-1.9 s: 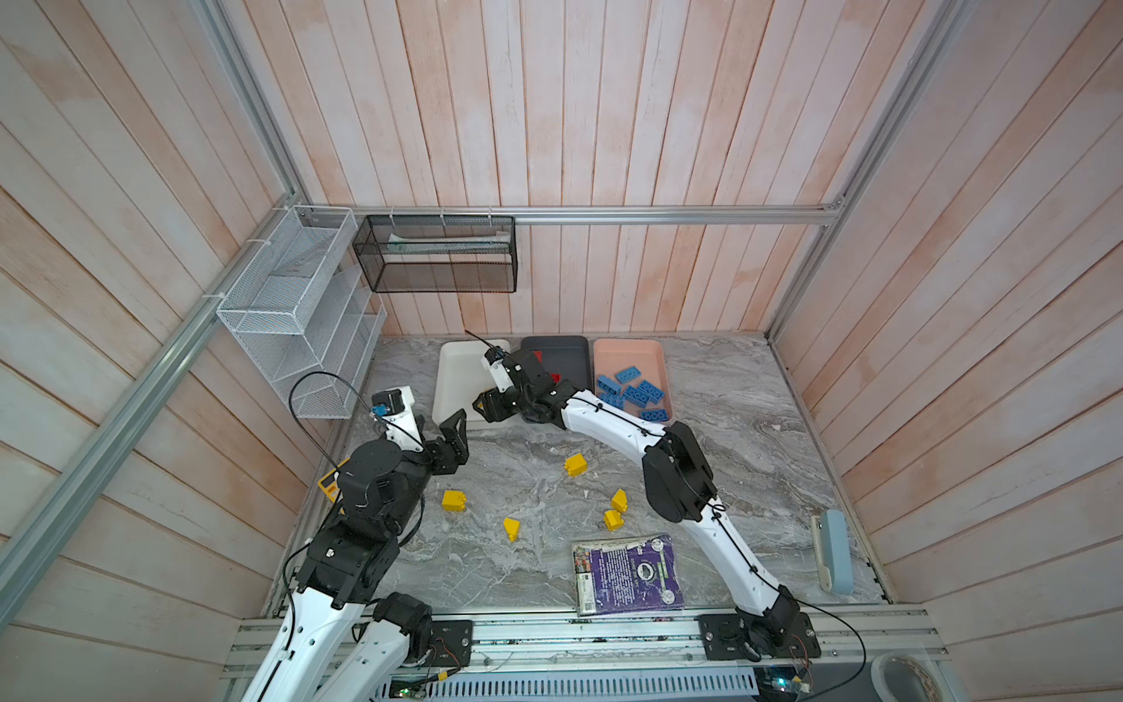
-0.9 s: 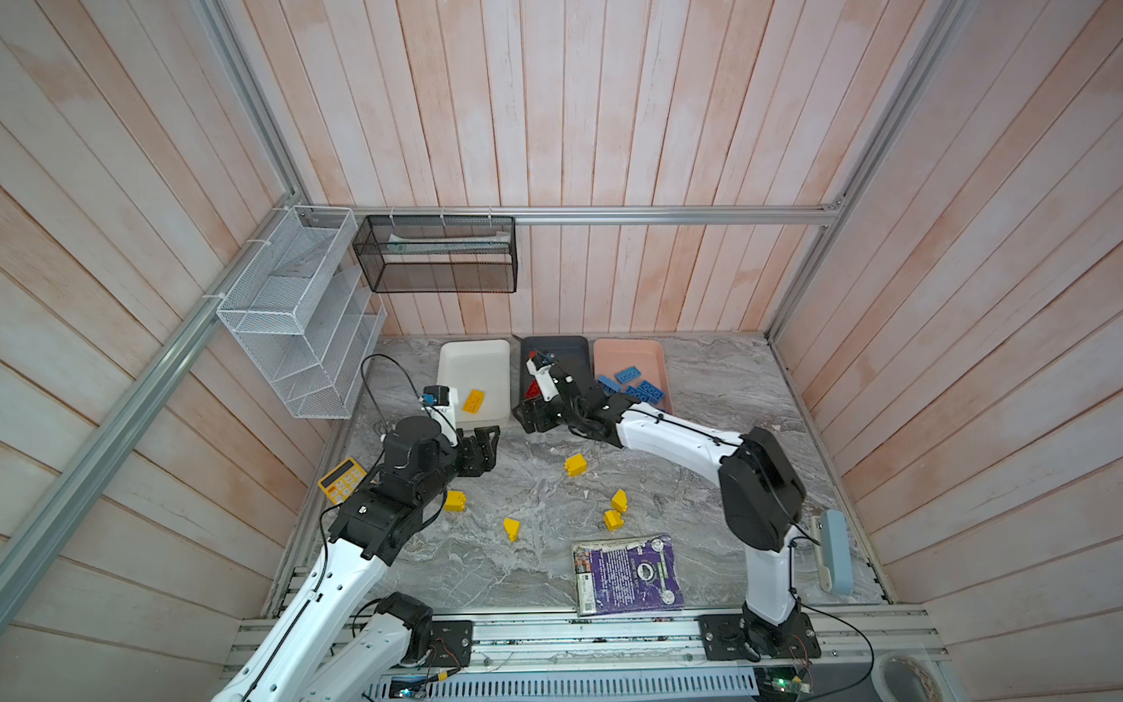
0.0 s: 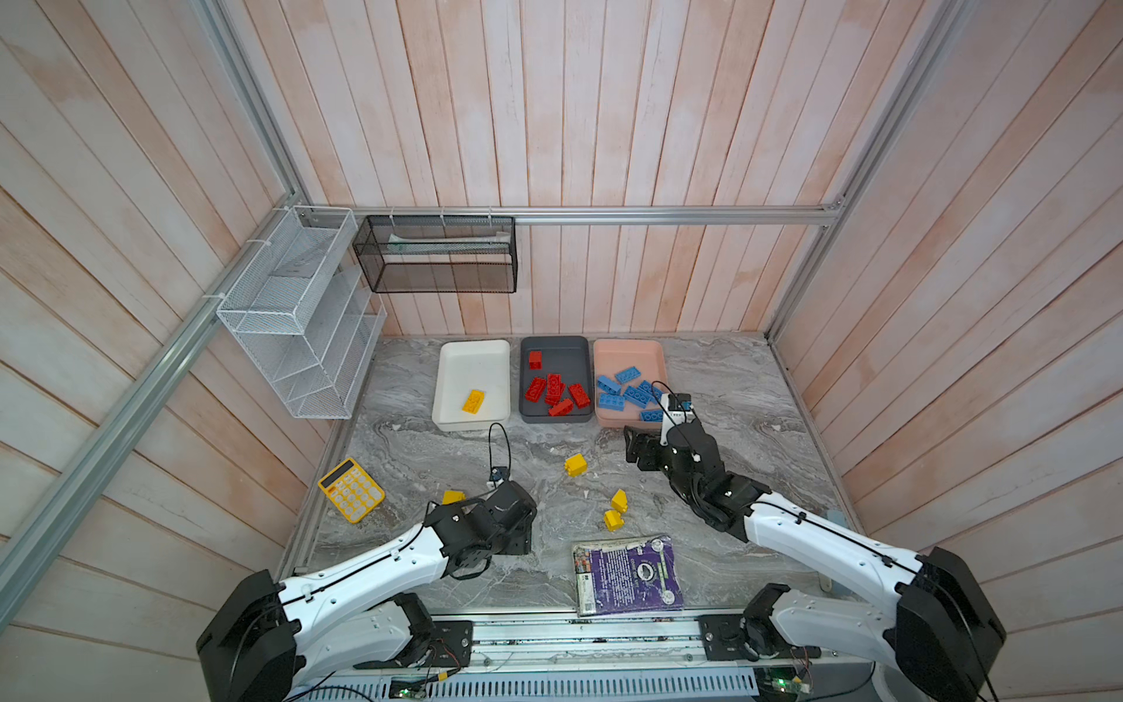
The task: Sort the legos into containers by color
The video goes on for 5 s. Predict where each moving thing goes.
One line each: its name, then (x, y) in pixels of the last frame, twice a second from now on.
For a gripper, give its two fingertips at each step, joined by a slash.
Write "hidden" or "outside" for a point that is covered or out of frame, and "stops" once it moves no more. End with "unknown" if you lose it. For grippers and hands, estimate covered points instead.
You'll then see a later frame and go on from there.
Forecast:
robot's left gripper: (495, 529)/(528, 530) (497, 534)/(527, 537) (504, 530)/(525, 533) (511, 507)/(529, 508) (504, 496)/(539, 498) (504, 529)/(532, 530) (512, 527)/(526, 528) (516, 479)/(531, 479) (486, 404)/(500, 401) (478, 370)/(490, 367) (476, 372)/(492, 367)

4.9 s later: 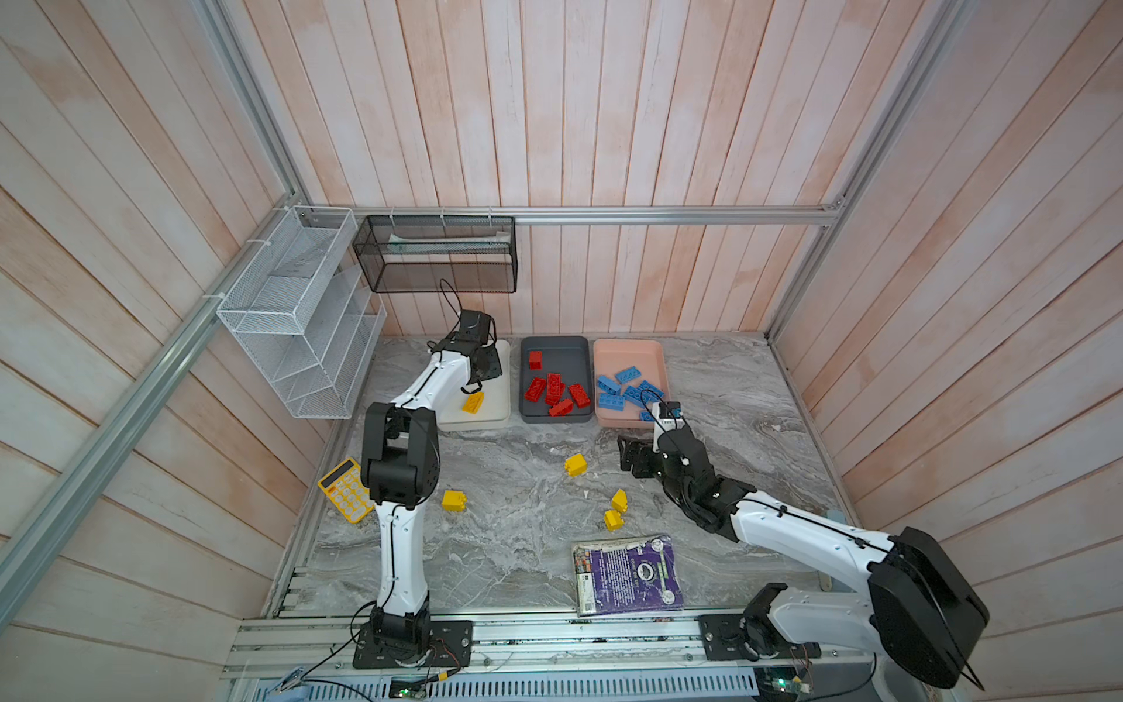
square yellow lego brick: (576, 465) (576, 465) (576, 465) (576, 465) hidden hidden (576, 465) hidden hidden hidden (497, 407)
robot's left gripper: (477, 371)/(490, 367) (471, 371)/(497, 364) (460, 355)/(493, 348) (451, 403)/(484, 399) (458, 417)/(490, 414) (461, 420)/(492, 417) (462, 419)/(493, 417) (458, 419)/(490, 416) (432, 421)/(466, 416) (435, 430)/(468, 424) (434, 431)/(468, 424)
robot's right gripper: (620, 438)/(654, 438) (606, 442)/(646, 438) (578, 447)/(617, 438) (563, 459)/(599, 447) (564, 467)/(588, 458) (553, 451)/(576, 443) (558, 464)/(582, 456) (554, 460)/(571, 454) (492, 411)/(507, 406) (481, 401)/(496, 397) (478, 399)/(501, 393)

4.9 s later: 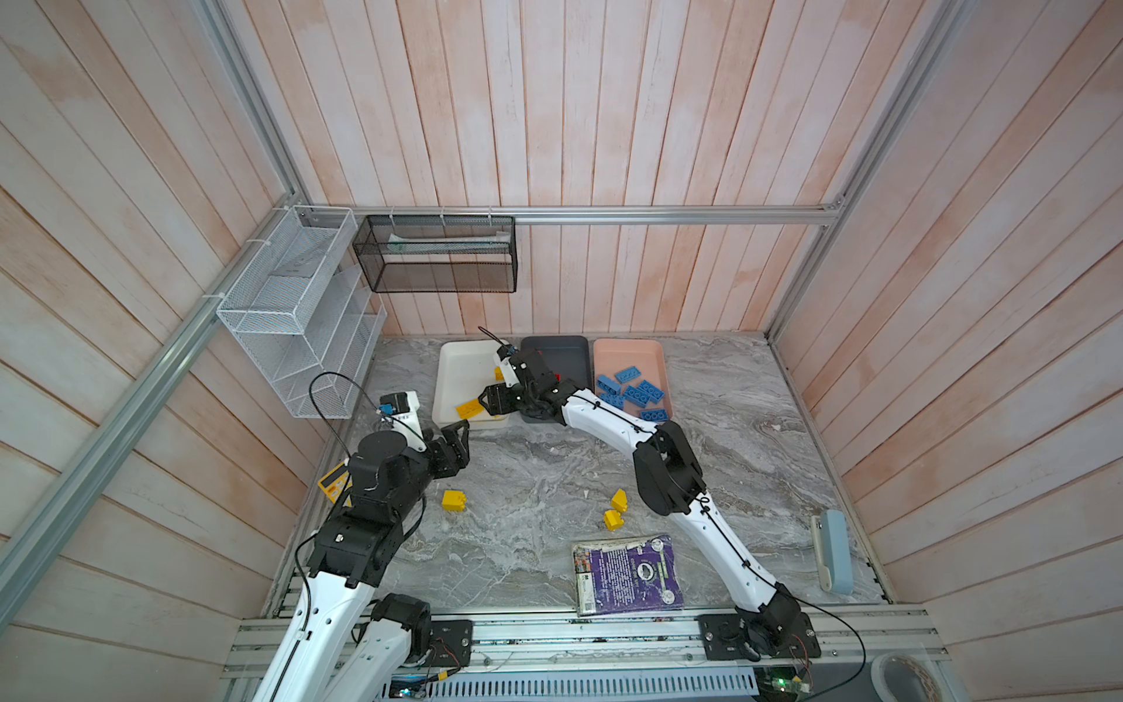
robot's left gripper: (433, 430)/(467, 423) (421, 445)/(462, 430) (417, 472)/(459, 450) (429, 511)/(468, 488) (448, 513)/(485, 493) (446, 520)/(484, 500) (437, 506)/(469, 488) (450, 493)/(479, 480) (459, 503)/(479, 495) (465, 480)/(483, 473) (470, 410)/(487, 404)
robot's right gripper: (477, 400)/(500, 394) (496, 381)/(522, 374) (562, 422)/(593, 412) (598, 451)/(629, 441) stops

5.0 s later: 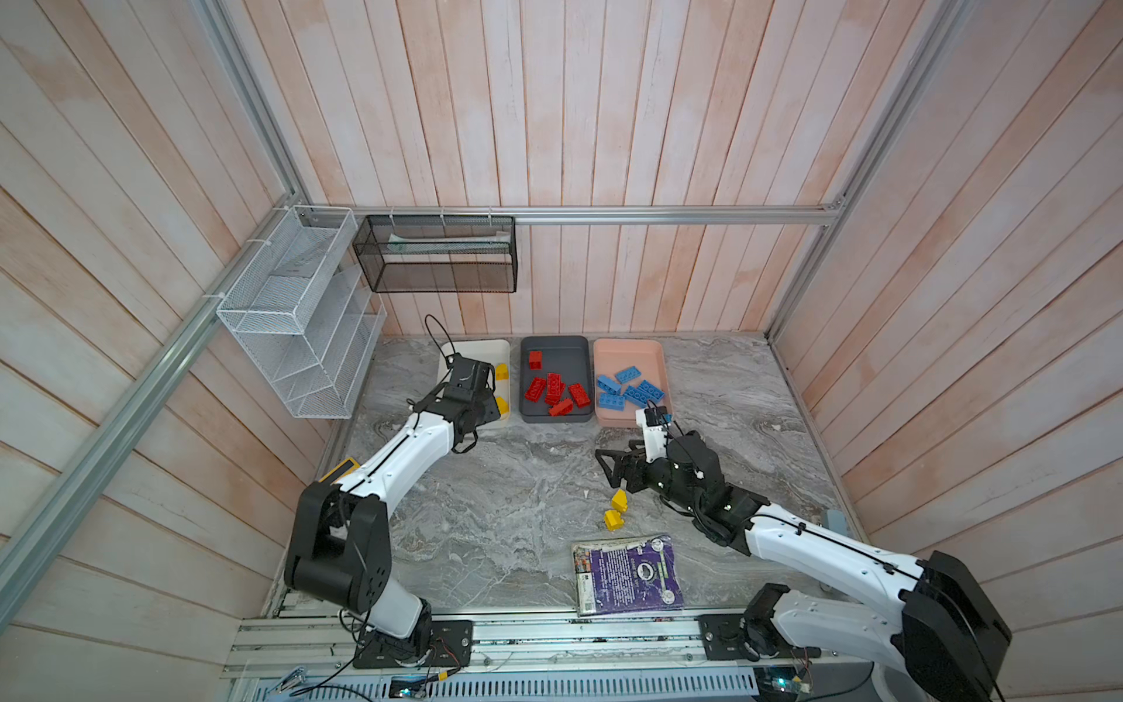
sloped yellow lego brick: (619, 500) (619, 500) (619, 500) (619, 500) (619, 500) hidden hidden hidden hidden hidden (488, 405)
robot's left gripper: (470, 410)/(487, 404) (462, 383)/(479, 377) (461, 381)/(486, 373) (454, 361)/(483, 349) (445, 391)/(476, 380) (437, 409)/(469, 398) (437, 410)/(470, 400) (437, 410)/(470, 400) (437, 427)/(469, 418) (436, 439)/(467, 434) (452, 446)/(482, 440)
robot's right gripper: (597, 452)/(628, 444) (595, 455)/(627, 448) (593, 459)/(626, 452) (591, 455)/(627, 450) (610, 479)/(646, 475) (605, 487)/(632, 483) (605, 497)/(625, 494) (607, 495)/(620, 492) (550, 441)/(562, 439) (491, 401)/(501, 399) (482, 385)/(500, 384)

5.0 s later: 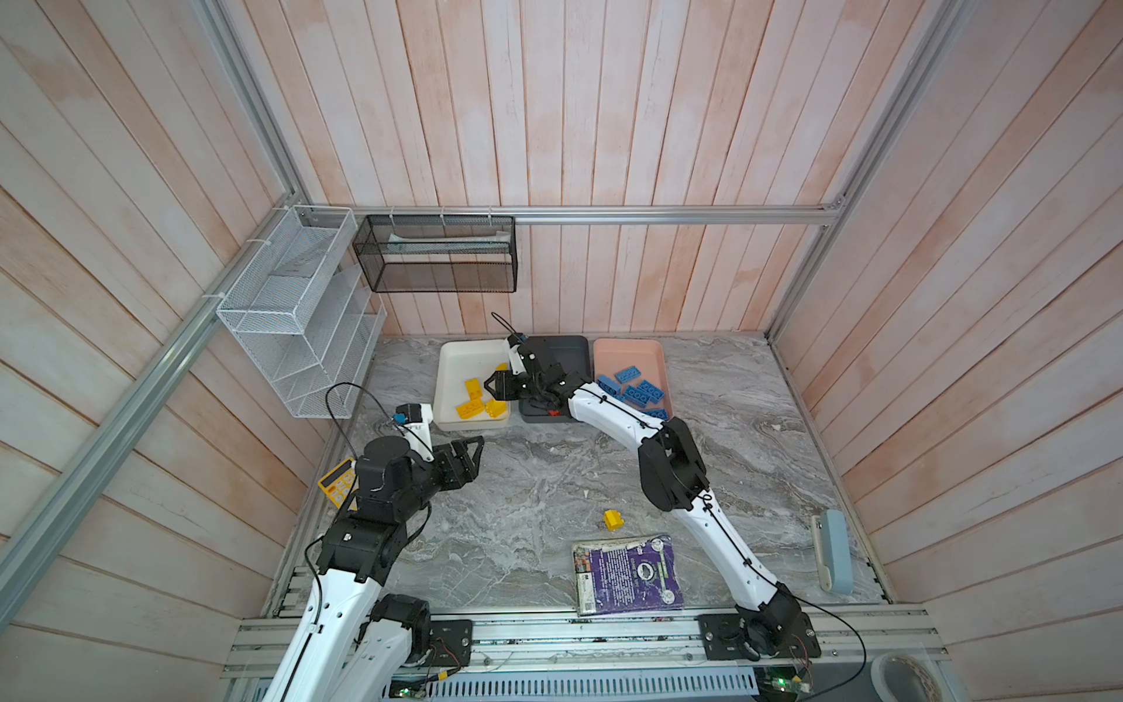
small yellow lego brick: (612, 519) (612, 519) (612, 519) hidden hidden hidden hidden hidden hidden hidden (461, 386)
robot's left gripper: (452, 446)/(482, 440) (486, 458)/(516, 457) (554, 479)/(585, 492) (588, 495)/(617, 516) (597, 504)/(620, 523) (596, 498)/(615, 514) (599, 506)/(611, 515) (583, 474)/(595, 480) (501, 387)/(514, 386) (456, 369)/(468, 366) (454, 371)/(477, 364)
robot's right gripper: (482, 385)/(500, 384) (506, 359)/(528, 359) (612, 368)/(631, 373) (647, 397)/(667, 404) (650, 405)/(669, 413) (651, 405)/(670, 412) (653, 404)/(672, 411) (659, 406)/(678, 413) (639, 412)/(659, 417) (639, 415)/(660, 420) (638, 413)/(668, 418)

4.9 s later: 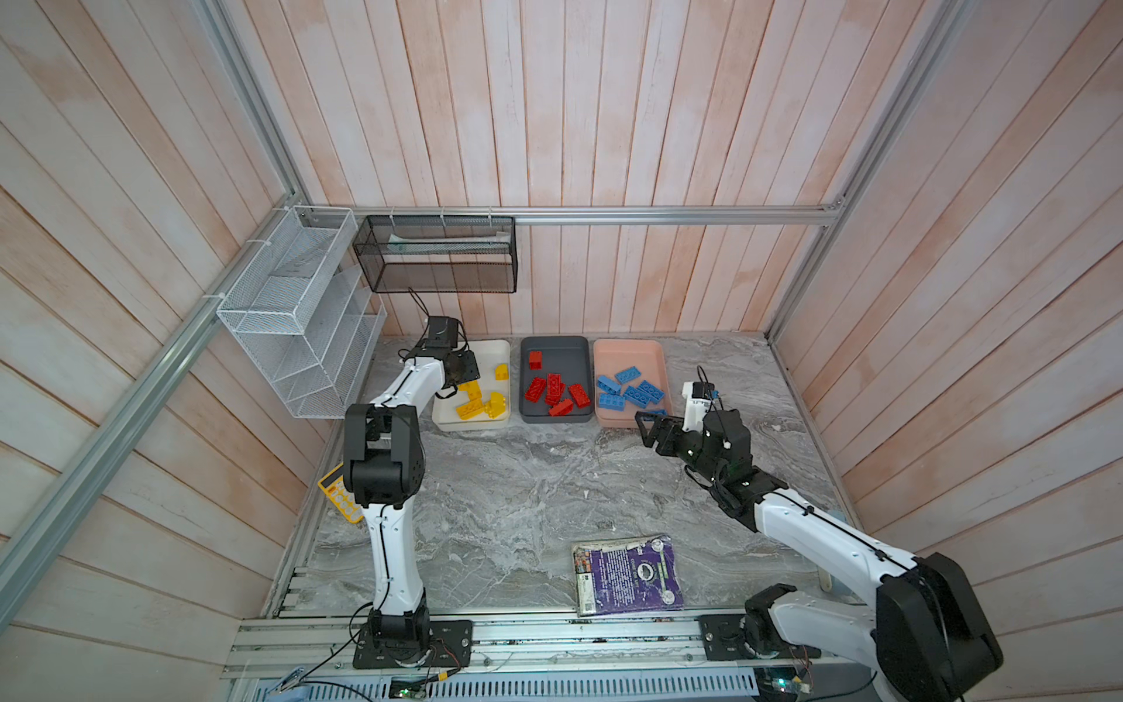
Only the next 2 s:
robot's left gripper: (455, 374)/(474, 368) (436, 369)/(474, 357) (412, 434)/(454, 426) (415, 416)/(455, 412) (403, 432)/(446, 425)
robot's right gripper: (637, 414)/(664, 419) (655, 400)/(696, 405) (719, 422)/(765, 433) (722, 425)/(765, 435) (715, 421)/(759, 428)

